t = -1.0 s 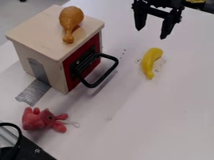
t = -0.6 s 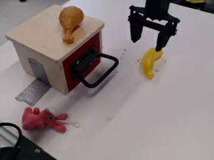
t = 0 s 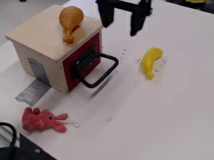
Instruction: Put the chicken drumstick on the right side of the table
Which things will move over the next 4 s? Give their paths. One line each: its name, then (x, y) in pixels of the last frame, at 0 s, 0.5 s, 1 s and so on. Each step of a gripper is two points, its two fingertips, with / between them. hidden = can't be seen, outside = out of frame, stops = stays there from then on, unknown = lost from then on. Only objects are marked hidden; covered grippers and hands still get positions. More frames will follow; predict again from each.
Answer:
toy chicken drumstick: (71, 23) (71, 23) (71, 23) (69, 23) (69, 23) (81, 28) (137, 49) (162, 85) (158, 101)
black robot gripper: (106, 27)/(132, 36) (57, 15)/(85, 19) (46, 23)/(73, 27) (46, 34)/(72, 40) (55, 36)/(70, 39) (66, 41)/(79, 45) (119, 63)/(131, 68) (142, 97)/(154, 104) (139, 111)/(150, 118)

